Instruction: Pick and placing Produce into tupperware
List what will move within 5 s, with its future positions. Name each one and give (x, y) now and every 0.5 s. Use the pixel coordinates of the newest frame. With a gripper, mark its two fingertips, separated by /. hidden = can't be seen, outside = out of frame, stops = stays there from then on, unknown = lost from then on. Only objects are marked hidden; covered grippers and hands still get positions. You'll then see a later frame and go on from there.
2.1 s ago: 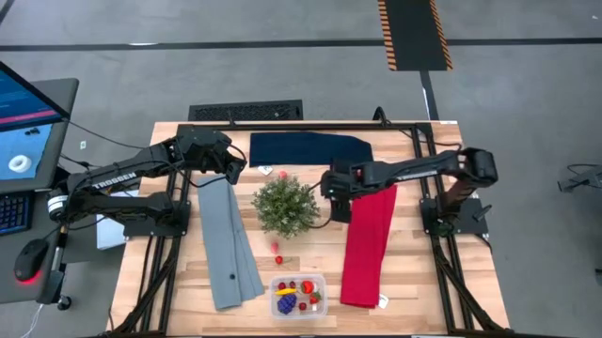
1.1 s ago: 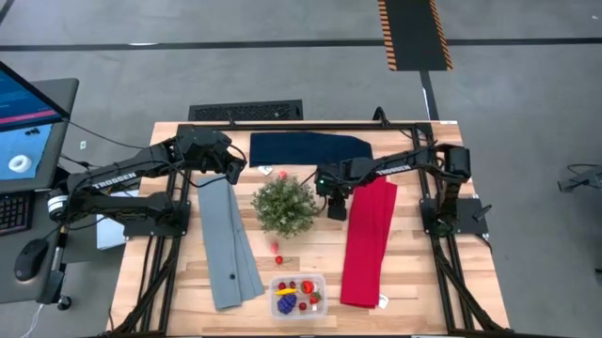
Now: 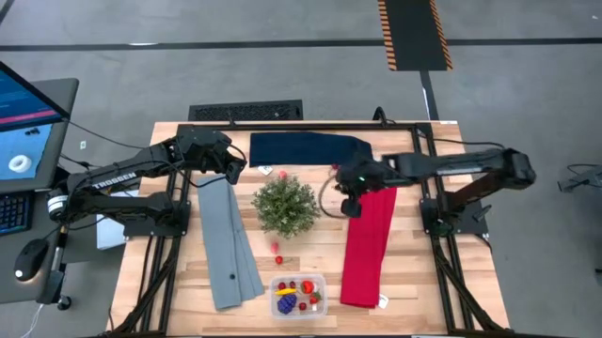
dark red cherry: hidden (312, 253) (293, 278) hidden hidden (288, 286) stops
robot's right gripper: (336, 188)/(336, 188) (309, 260)/(309, 260) (290, 280)/(290, 280) (286, 289)/(286, 287) (284, 280)/(284, 277) (312, 233)/(313, 229) (321, 183)/(333, 170) (322, 160)/(338, 156) (322, 171)/(338, 171) (322, 168)/(337, 171) (323, 173)/(337, 175)

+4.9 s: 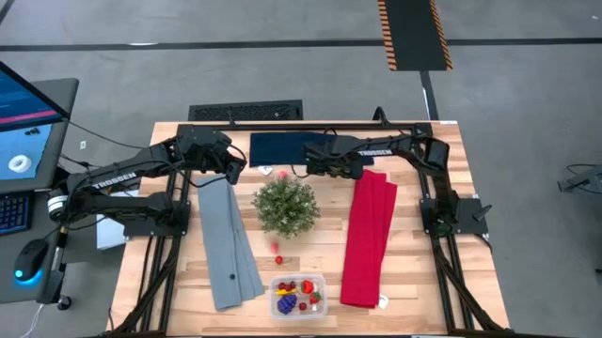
dark red cherry: hidden hidden hidden hidden hidden hidden hidden hidden (352, 187) (350, 215) (334, 262)
robot's right gripper: (325, 172)/(339, 174) (323, 174)/(337, 175) (326, 171)/(333, 171) (327, 171)/(328, 171) (332, 176)/(332, 176) (336, 170)/(336, 170) (342, 166)/(342, 166) (344, 162)/(344, 162) (350, 180)/(350, 180) (352, 219)/(352, 218) (336, 267)/(336, 267)

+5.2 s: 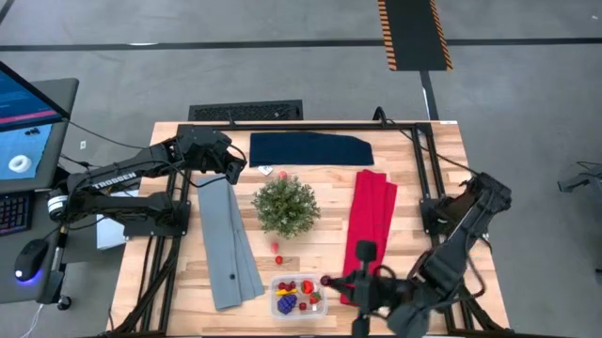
dark red cherry: (325, 281) (300, 297) (297, 300) (298, 290) hidden hidden hidden hidden (293, 283) stops
robot's left gripper: (247, 162)/(247, 162) (246, 162)/(246, 162) (247, 162)/(247, 162) (246, 162)/(246, 162) (246, 162)/(246, 162) (246, 162)/(246, 162) (246, 162)/(246, 162) (246, 162)/(246, 162) (246, 163)/(246, 163) (246, 156)/(246, 156) (252, 151)/(252, 151)
robot's right gripper: (325, 280)/(325, 280) (303, 299)/(303, 298) (298, 301)/(298, 301) (299, 290)/(299, 290) (298, 296)/(299, 295) (295, 289)/(297, 285) (284, 292)/(285, 286) (292, 269)/(294, 263) (302, 271)/(303, 264) (317, 284)/(314, 277) (350, 265)/(347, 259)

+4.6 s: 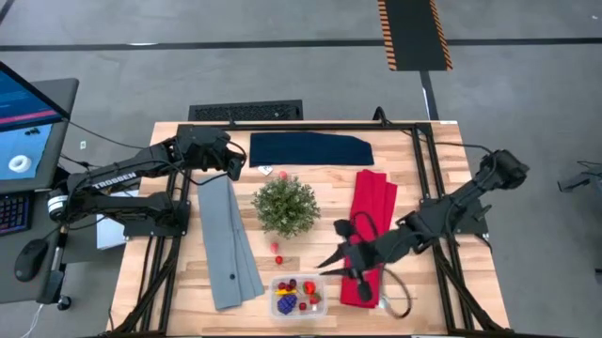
robot's left gripper: (246, 156)/(246, 156) (253, 150)/(253, 150) (248, 142)/(248, 142) (228, 189)/(228, 189) (220, 214)/(221, 219) (220, 239)/(222, 251) (227, 266)/(227, 279) (228, 270)/(229, 282) (232, 271)/(232, 281) stops
robot's right gripper: (322, 276)/(319, 269) (350, 260)/(347, 254) (345, 252)/(343, 246) (341, 229)/(341, 224) (342, 230)/(342, 224) (343, 235)/(343, 229) (343, 235)/(343, 230) (346, 244)/(345, 239) stops

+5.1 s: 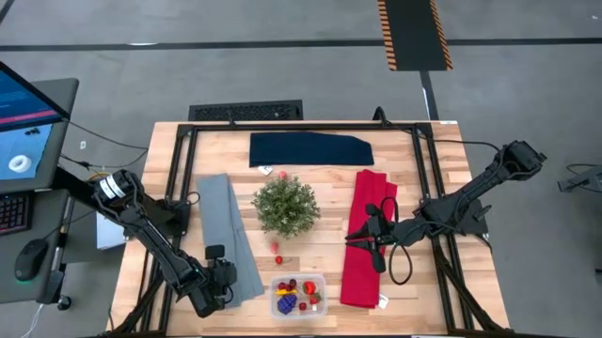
robot's left gripper: (231, 273)/(231, 283) (231, 275)/(231, 282) (232, 280)/(232, 284) (232, 281)/(231, 284) (231, 284)/(231, 285) (242, 288)/(242, 289) (245, 282)/(244, 289) (245, 277)/(244, 289) (248, 284)/(247, 295) (250, 282)/(248, 293) (251, 283)/(250, 290)

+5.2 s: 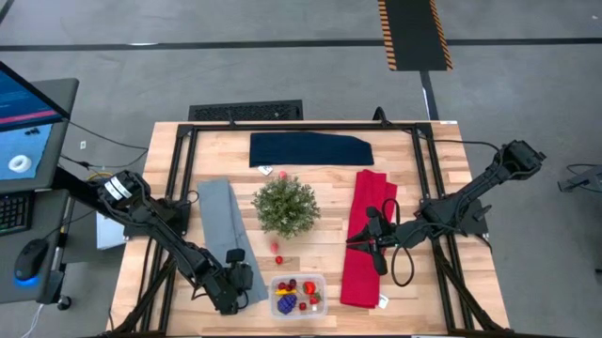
robot's left gripper: (250, 285)/(250, 288) (252, 288)/(251, 291) (262, 299)/(261, 303) (276, 290)/(275, 294) (284, 283)/(284, 286) (287, 284)/(285, 293) (285, 281)/(283, 290) (285, 263)/(284, 271) (283, 255)/(282, 263) (273, 254)/(271, 262) (281, 248)/(279, 256)

